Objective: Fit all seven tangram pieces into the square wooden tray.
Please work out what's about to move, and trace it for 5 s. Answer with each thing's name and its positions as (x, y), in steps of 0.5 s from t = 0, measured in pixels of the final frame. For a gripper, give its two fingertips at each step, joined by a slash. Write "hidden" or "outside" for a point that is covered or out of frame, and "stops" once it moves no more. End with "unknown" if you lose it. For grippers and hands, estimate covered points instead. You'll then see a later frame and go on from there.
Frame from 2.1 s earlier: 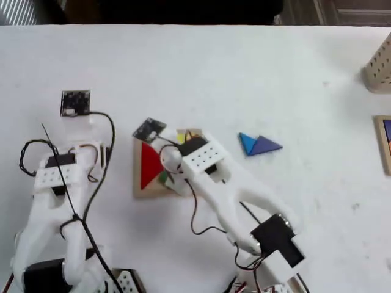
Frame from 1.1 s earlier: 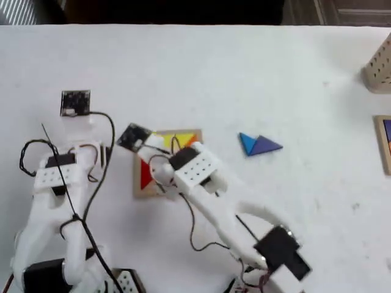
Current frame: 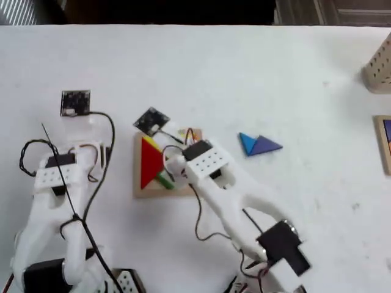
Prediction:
left gripper: (95, 161)/(101, 161) (95, 161)/(101, 161) (95, 161)/(101, 161) (97, 161)/(103, 161) (112, 158)/(119, 159) (156, 148)/(166, 152) (200, 139)/(213, 144) (236, 132)/(251, 139) (237, 135)/(253, 141) (238, 138)/(253, 144) (237, 139)/(250, 144)
right gripper: (185, 170)/(174, 181) (183, 170)/(171, 182) (184, 170)/(172, 181) (207, 168)/(193, 177) (262, 173)/(246, 177) (289, 192)/(273, 191) (316, 210)/(300, 205) (337, 225)/(321, 216) (334, 223)/(318, 215) (331, 221)/(315, 214) (330, 220)/(314, 213)

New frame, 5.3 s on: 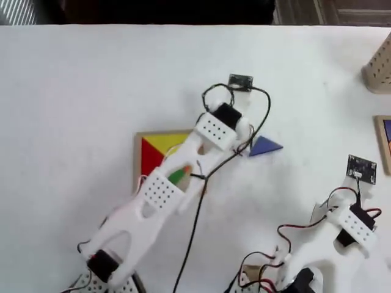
left gripper: (237, 140)/(247, 144) (236, 139)/(245, 144) (222, 131)/(232, 135) (195, 128)/(205, 133) (178, 141)/(187, 146) (163, 158)/(172, 162) (148, 174)/(158, 179) (147, 179)/(157, 184) stops

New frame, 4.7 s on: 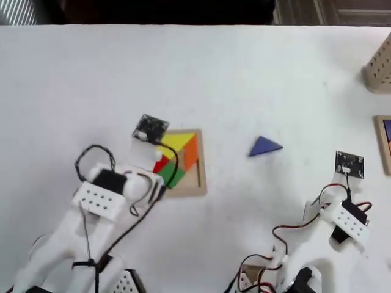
left gripper: (145, 179)/(155, 184) (149, 184)/(159, 189) (150, 186)/(161, 192) (142, 185)/(153, 190) (137, 189)/(147, 193) (128, 187)/(137, 190) (128, 183)/(136, 185) (135, 183)/(142, 185) (140, 183)/(147, 186) (145, 183)/(152, 187) (152, 184)/(158, 187)

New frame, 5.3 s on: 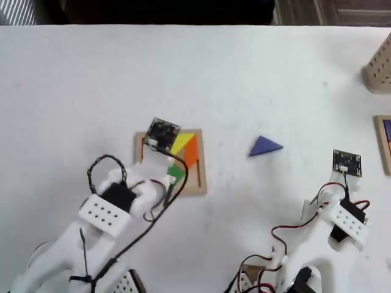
purple triangle piece: (265, 146) (265, 146) (265, 146) (265, 146) (265, 146) (265, 146) (260, 154) (256, 163) (256, 165) (256, 165) (264, 164)
left gripper: (155, 184)/(162, 187) (164, 173)/(171, 176) (158, 162)/(166, 164) (103, 159)/(120, 161) (101, 159)/(123, 159) stops
right gripper: (321, 215)/(305, 210) (323, 216)/(307, 211) (321, 209)/(305, 204) (301, 170)/(284, 167) (273, 140)/(257, 137) (268, 139)/(251, 139) (266, 145)/(250, 147) (261, 147)/(244, 151) (261, 159)/(244, 160) (262, 166)/(243, 163) (271, 165)/(251, 159)

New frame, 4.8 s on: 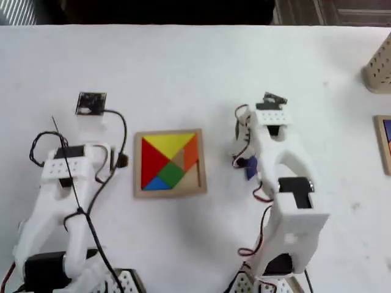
purple triangle piece: (256, 165) (276, 162) (277, 160) (278, 159) hidden hidden (246, 151) (246, 149) (246, 148) (246, 147) (229, 160)
right gripper: (261, 166)/(240, 162) (285, 162)/(267, 154) (285, 160)/(269, 154) (280, 159)/(267, 155) (270, 159)/(256, 159) (259, 160)/(246, 163) (254, 154)/(240, 152) (251, 146)/(237, 141) (252, 145)/(237, 140) (252, 146)/(238, 143) (233, 157)/(220, 158)

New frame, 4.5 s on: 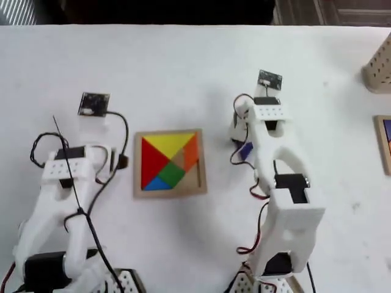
purple triangle piece: (246, 147) (229, 160) (211, 173) hidden hidden hidden (176, 179) (176, 179) (177, 179) (181, 179) (184, 180)
right gripper: (252, 146)/(238, 143) (233, 157)/(220, 158) (214, 167)/(202, 173) (198, 171)/(195, 180) (184, 173)/(189, 185) (177, 168)/(183, 180) (174, 160)/(177, 171) (187, 168)/(181, 177) (195, 174)/(185, 181) (197, 176)/(187, 183) (198, 179)/(189, 185)

